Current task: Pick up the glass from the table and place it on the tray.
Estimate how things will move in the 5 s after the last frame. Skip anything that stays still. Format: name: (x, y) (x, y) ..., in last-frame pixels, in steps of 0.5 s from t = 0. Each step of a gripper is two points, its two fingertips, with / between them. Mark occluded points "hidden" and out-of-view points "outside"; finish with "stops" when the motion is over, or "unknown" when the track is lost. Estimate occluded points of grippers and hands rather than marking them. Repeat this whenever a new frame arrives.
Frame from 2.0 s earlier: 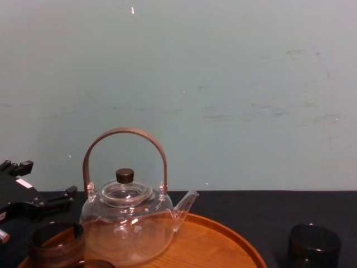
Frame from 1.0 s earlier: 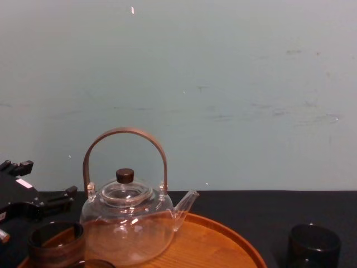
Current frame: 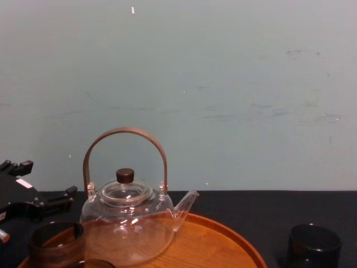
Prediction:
smoky brown glass: hidden hidden hidden (328, 253) (278, 243) (229, 242) (202, 249) (199, 257) (196, 262) (196, 265) (196, 265)
right gripper: outside outside outside (310, 266)/(328, 237) (257, 259)/(277, 218) (206, 259)/(228, 219) (179, 267)/(201, 233) (176, 267)/(199, 248) (173, 267)/(196, 260) (173, 267)/(197, 267) (173, 267)/(197, 267)

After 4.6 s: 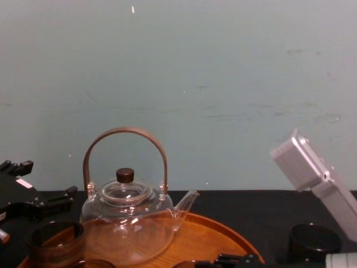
right gripper: (173, 267)/(197, 267) (173, 267)/(198, 267) (173, 267)/(198, 267) (189, 267)/(214, 265) (227, 267)/(250, 263) (271, 267)/(292, 250) (309, 260)/(330, 227) (330, 229)/(351, 201) (344, 230)/(356, 203) (339, 253)/(356, 226) (326, 262)/(351, 236)

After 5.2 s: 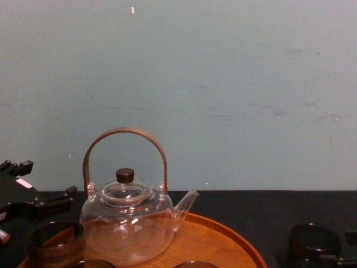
smoky brown glass: (314, 249) (314, 249) (313, 249) (313, 249) (313, 249) (313, 249) (306, 242) (290, 225) (273, 207) (254, 203) (229, 220)
right gripper: (322, 262)/(347, 237) (313, 259)/(339, 235) (305, 255)/(332, 232) (298, 253)/(325, 231) (293, 253)/(320, 232) (291, 253)/(319, 232) (286, 245)/(312, 224) (270, 226)/(295, 204) (255, 207)/(279, 183) (236, 202)/(259, 178) (212, 219)/(235, 195)

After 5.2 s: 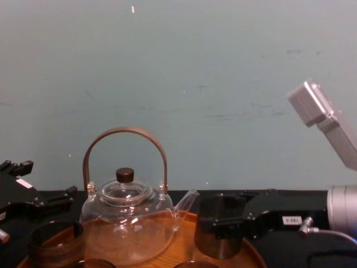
smoky brown glass: (220, 226) (221, 235) (223, 242) stops
right gripper: (202, 225)/(226, 202) (203, 236)/(227, 213) (203, 246)/(227, 222) (202, 248)/(228, 223) (205, 249)/(232, 222) (224, 245)/(248, 218) (263, 235)/(288, 211) (293, 209)/(323, 188) (317, 190)/(351, 173) (321, 203)/(355, 186) (324, 213)/(356, 197)

